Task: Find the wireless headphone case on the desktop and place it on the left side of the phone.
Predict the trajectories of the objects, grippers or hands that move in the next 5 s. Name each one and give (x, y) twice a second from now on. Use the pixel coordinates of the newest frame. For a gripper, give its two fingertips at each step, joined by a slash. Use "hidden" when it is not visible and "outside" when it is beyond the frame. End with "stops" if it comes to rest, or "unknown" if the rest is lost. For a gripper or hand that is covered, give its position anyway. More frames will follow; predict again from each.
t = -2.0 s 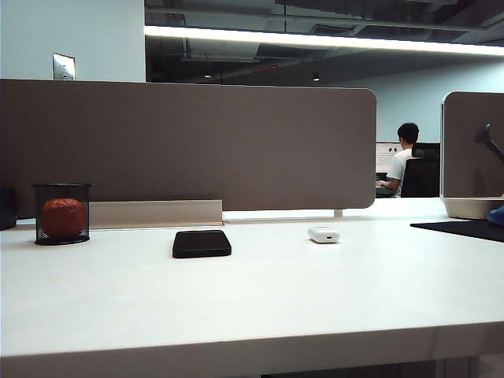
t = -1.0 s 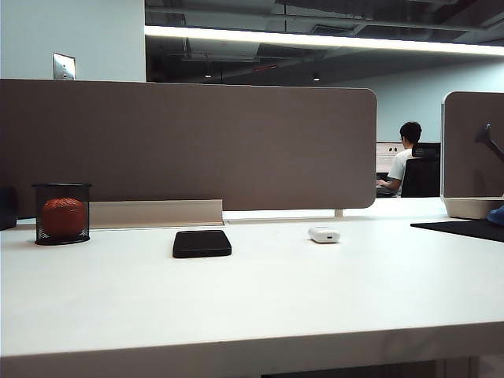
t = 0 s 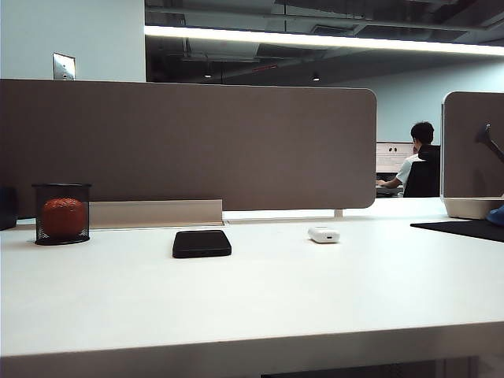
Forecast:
robot's right gripper: outside outside outside outside outside outside (367, 57)/(382, 65) (331, 104)/(374, 123) (305, 136)/(352, 145) (296, 174)/(342, 180) (293, 208)/(339, 211)

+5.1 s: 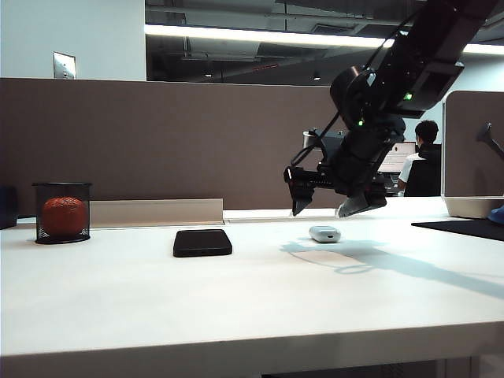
white wireless headphone case: (324, 235) (324, 235) (325, 234) (326, 234) (327, 235) (330, 234) (332, 234) (331, 213) (321, 180) (284, 155) (238, 135)
robot's right gripper: (294, 212)/(340, 215) (295, 223)/(340, 224) (304, 237)/(350, 237) (310, 236)/(349, 235) (310, 238)/(349, 236) (316, 238)/(342, 237) (319, 238)/(343, 237) (319, 213)/(342, 213) (308, 180)/(331, 181) (269, 154)/(293, 157) (203, 129)/(229, 134)

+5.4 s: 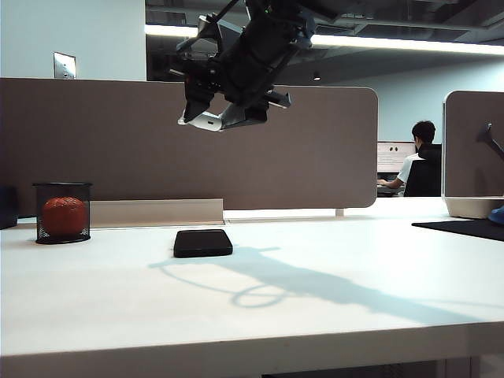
white wireless headphone case: (205, 120) (182, 153) (166, 183) (157, 210) (155, 231) (149, 239) (145, 243) stops
robot's right gripper: (190, 118)/(216, 125) (160, 137)/(187, 145) (147, 181)/(173, 188) (141, 212)/(167, 217) (138, 233)/(164, 238) (130, 239)/(158, 243) (126, 237)/(161, 242) (118, 193)/(157, 202) (174, 135)/(189, 139) (250, 89)/(251, 89) (309, 70)/(311, 71)

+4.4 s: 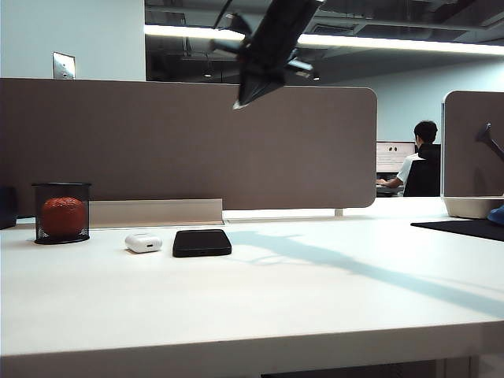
robot's right gripper: (240, 101)/(241, 102) (291, 70)/(293, 70) (378, 59)/(380, 60) outside outside outside outside outside outside outside outside

